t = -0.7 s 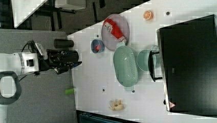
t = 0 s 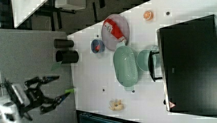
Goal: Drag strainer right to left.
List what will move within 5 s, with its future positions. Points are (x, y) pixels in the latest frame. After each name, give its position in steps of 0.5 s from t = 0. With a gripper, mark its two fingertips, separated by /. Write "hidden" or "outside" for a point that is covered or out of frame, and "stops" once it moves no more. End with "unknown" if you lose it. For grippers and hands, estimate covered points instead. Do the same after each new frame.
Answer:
green oval strainer: (125, 66) (126, 67) (126, 67) (125, 68) (123, 69) (120, 70) (117, 72) (113, 74) (108, 75) (102, 77) (98, 77)
black robot gripper: (60, 77)/(70, 93) (82, 72)/(90, 87) (105, 68)/(110, 81) (125, 64)/(128, 77) (122, 65)/(125, 78) (119, 66)/(122, 79) (115, 67)/(118, 80) (110, 68)/(112, 81) (106, 70)/(106, 82) (101, 73)/(101, 85) (96, 73)/(96, 84)

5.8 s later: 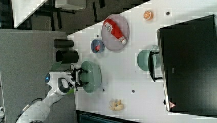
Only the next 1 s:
black robot gripper: (88, 72)/(89, 83) (86, 74)/(86, 84) (79, 69)/(81, 80)

